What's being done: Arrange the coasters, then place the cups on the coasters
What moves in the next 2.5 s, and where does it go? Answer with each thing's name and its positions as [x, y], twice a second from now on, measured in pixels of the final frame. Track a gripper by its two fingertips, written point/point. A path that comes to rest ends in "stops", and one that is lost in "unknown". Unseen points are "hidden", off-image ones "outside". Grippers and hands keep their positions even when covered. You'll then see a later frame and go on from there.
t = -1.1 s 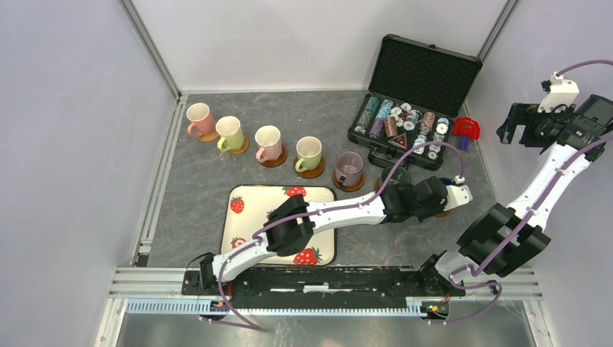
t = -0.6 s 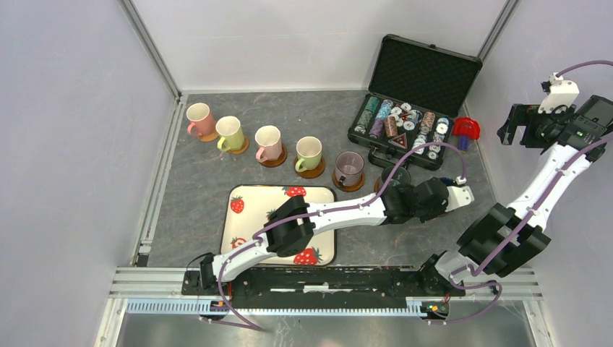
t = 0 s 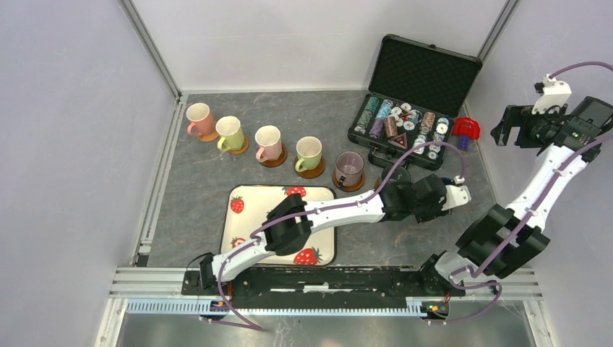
robot's left gripper: [426, 195]/[432, 211] [399, 148]/[409, 171] [304, 160]/[317, 182] [258, 159]/[277, 174] [236, 159]/[259, 167] [221, 147]/[245, 152]
robot's right gripper: [493, 131]/[525, 129] [474, 127]/[504, 123] [444, 126]/[471, 116] [412, 145]/[435, 131] [396, 152]/[418, 136] [396, 159]/[418, 142]

